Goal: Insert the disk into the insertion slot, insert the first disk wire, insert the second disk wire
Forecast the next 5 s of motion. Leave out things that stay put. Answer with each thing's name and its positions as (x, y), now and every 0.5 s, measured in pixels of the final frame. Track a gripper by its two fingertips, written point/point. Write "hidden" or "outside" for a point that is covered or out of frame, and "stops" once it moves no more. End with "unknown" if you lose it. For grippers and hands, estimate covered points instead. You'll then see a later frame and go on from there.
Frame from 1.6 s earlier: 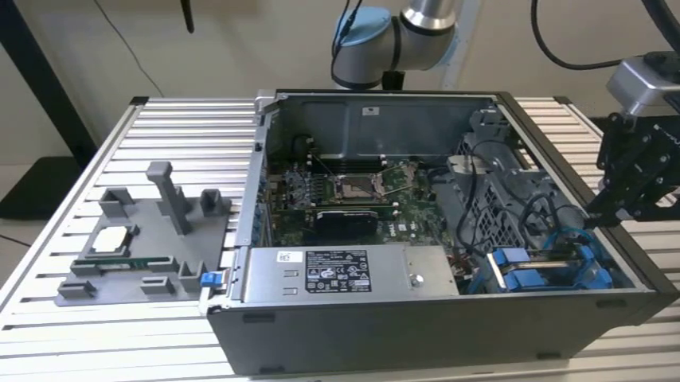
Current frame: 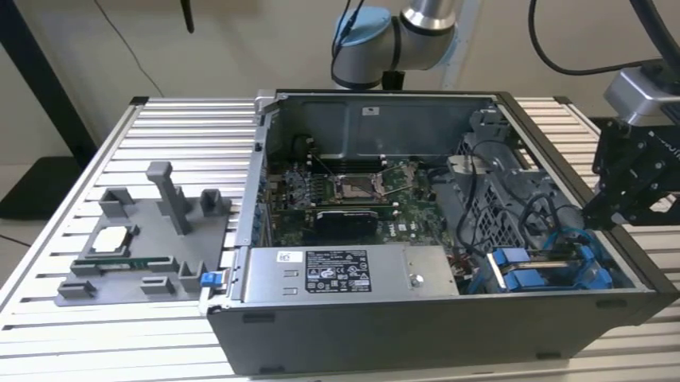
gripper: (586, 180)/(630, 242) (586, 180)/(630, 243) (585, 180)/(629, 243) (596, 216)/(596, 216) (596, 215)/(596, 215) (597, 213)/(597, 213) (597, 205)/(597, 205) (586, 202)/(586, 202) (569, 202)/(569, 202) (555, 205)/(555, 205) (553, 213)/(553, 213)

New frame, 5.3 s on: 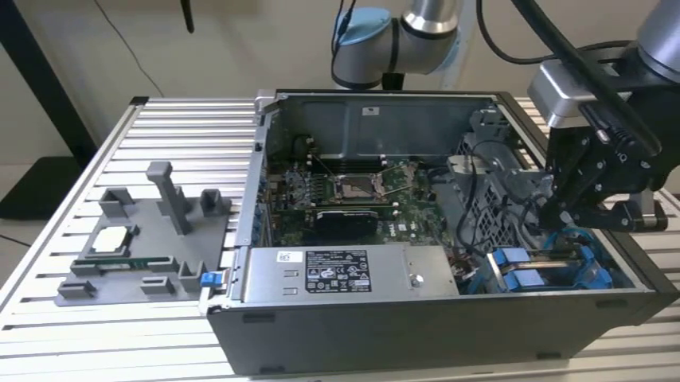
gripper: (554, 218)/(554, 218) (559, 221)/(559, 221) (560, 224)/(560, 224) (560, 228)/(560, 228) (559, 233)/(559, 233) (556, 238)/(556, 238) (555, 238)/(555, 238) (556, 239)/(556, 239) stops

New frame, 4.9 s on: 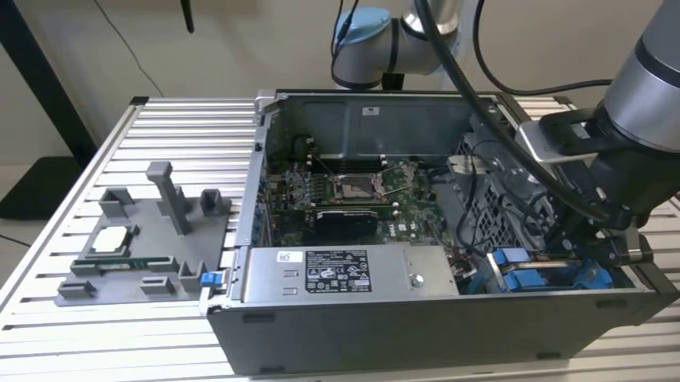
gripper: (560, 241)/(560, 241) (560, 242)/(560, 242) (559, 243)/(559, 243) (558, 242)/(558, 242) (557, 242)/(557, 242) (555, 242)/(555, 242) (553, 245)/(553, 245) (545, 205)/(575, 273) (553, 193)/(585, 261) (563, 178)/(597, 247) (572, 163)/(610, 233)

